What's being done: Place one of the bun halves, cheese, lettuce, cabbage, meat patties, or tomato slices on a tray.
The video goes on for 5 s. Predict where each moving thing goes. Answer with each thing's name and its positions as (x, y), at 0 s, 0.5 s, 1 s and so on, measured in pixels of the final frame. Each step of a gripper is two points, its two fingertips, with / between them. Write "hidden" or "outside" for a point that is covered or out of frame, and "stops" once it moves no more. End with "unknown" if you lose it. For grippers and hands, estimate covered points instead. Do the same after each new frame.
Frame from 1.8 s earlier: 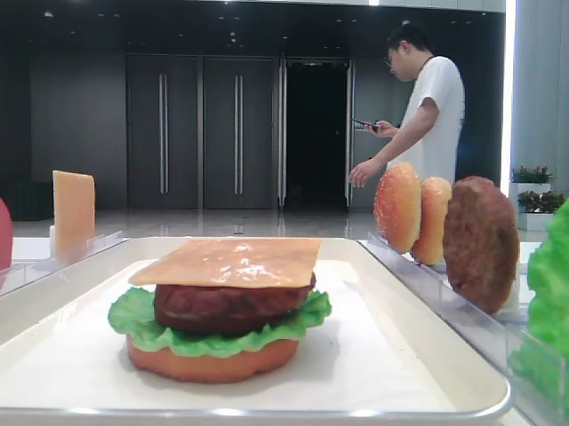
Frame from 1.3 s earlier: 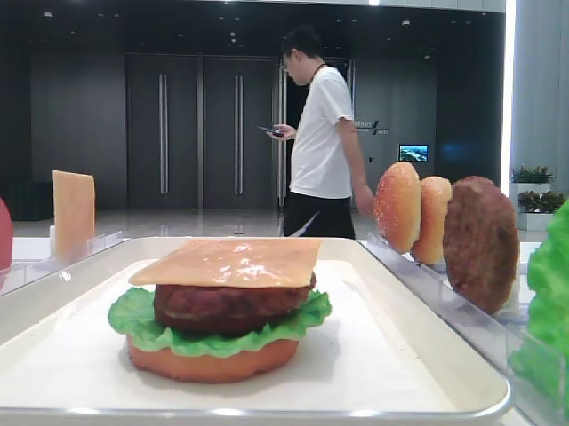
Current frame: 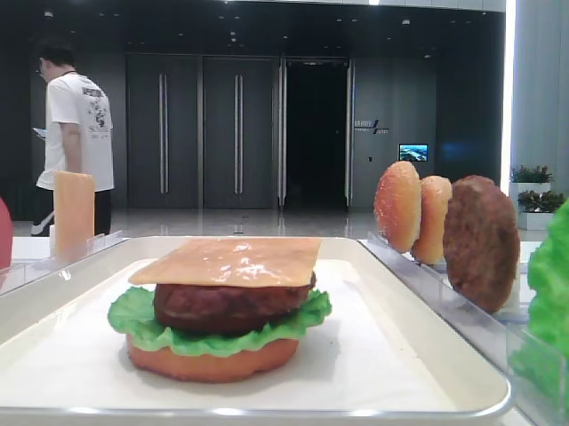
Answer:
robot's right gripper: outside outside outside (557, 103)/outside (446, 77)/(493, 82) (375, 66)/(421, 74) (371, 64)/(417, 72) (359, 115)/(407, 121) (360, 154)/(406, 157) (360, 154)/(404, 156) (363, 185)/(408, 186)

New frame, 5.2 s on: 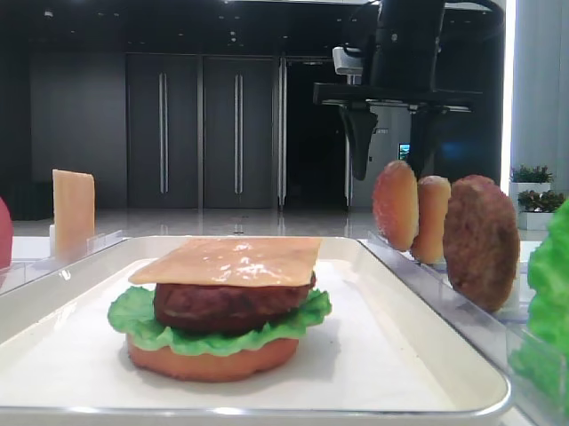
sesame top bun: (396, 206) (390, 203) (391, 202) (392, 186) (384, 142) (374, 96) (367, 59) (307, 25) (231, 16) (205, 112) (186, 154)
robot's right gripper: (360, 183)/(402, 185) (362, 198)/(395, 199) (370, 200)/(395, 200) (373, 174)/(397, 175) (370, 151)/(394, 153) (352, 82)/(377, 89) (349, 14)/(377, 31) outside outside (194, 75)/(225, 113) (176, 115)/(206, 153)

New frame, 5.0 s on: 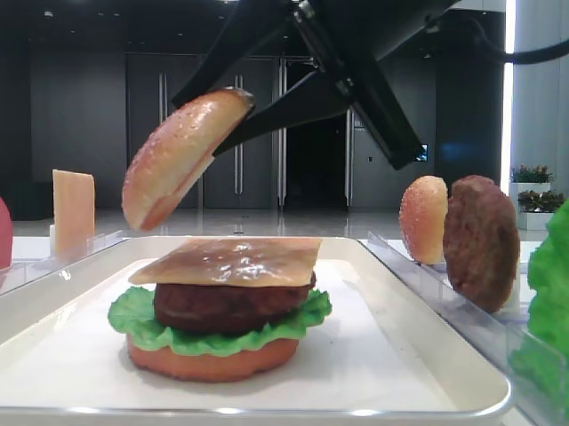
sesame top bun: (185, 157) (189, 175) (196, 188) (197, 189) (201, 196) (213, 208) (228, 223) (227, 222) (228, 226) (232, 234) (234, 238)
robot's right gripper: (176, 117)/(206, 154) (179, 137)/(210, 173) (187, 149)/(217, 184) (188, 151)/(218, 186) (184, 149)/(226, 195) (176, 140)/(240, 208) (193, 165)/(269, 234) (184, 156)/(260, 221) (201, 178)/(279, 233) (224, 201)/(303, 246) (227, 151)/(305, 198)

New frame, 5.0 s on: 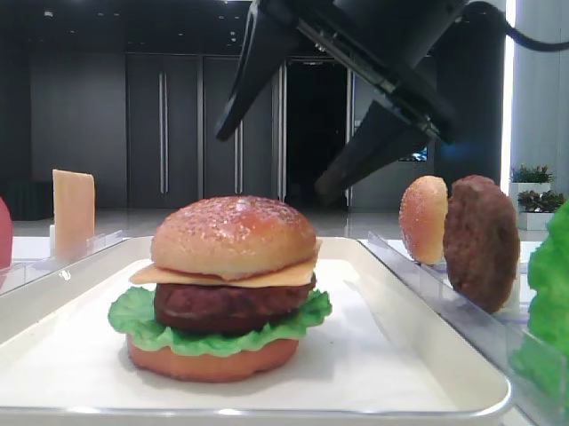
robot's right gripper: (228, 146)/(306, 193) (290, 88)/(367, 122) (456, 78)/(533, 98) outside outside outside stops

